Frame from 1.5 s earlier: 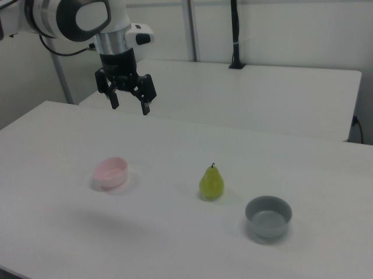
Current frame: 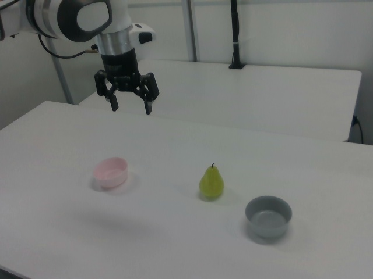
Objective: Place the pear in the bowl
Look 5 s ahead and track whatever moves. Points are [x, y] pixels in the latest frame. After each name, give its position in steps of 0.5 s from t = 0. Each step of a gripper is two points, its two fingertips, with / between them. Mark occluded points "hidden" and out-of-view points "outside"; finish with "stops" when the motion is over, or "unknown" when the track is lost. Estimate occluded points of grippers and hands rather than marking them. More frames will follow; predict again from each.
green pear: [212, 183] [212, 183] [212, 183] [212, 183] [212, 183] [212, 183] [212, 183] [211, 182] [210, 180] [209, 178] [190, 158]
gripper: [148, 112]/[118, 110] [152, 112]/[120, 112] [161, 116]/[128, 117] [171, 118]/[138, 118] [198, 127]/[168, 125] [223, 144]/[195, 142] [227, 165]/[200, 162] [224, 179]/[198, 176] [221, 184]/[202, 182] [220, 183]/[202, 181] [208, 161]/[189, 159]

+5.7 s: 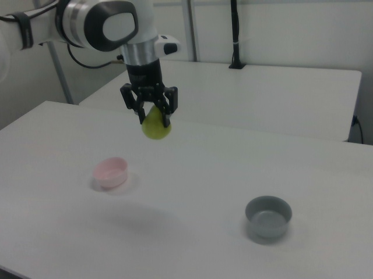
green pear: [156, 123] [128, 119] [110, 128] [102, 143] [107, 155] [109, 161] [109, 166] stops
gripper: [168, 126]/[147, 124] [143, 120]/[123, 118] [115, 129]/[97, 128] [111, 145]/[94, 144] [115, 158]/[99, 156] [117, 166]/[101, 165] [121, 166]/[99, 165] [121, 159]/[99, 156] [124, 143]/[101, 139] [134, 131]/[112, 124] [142, 123]/[116, 117]

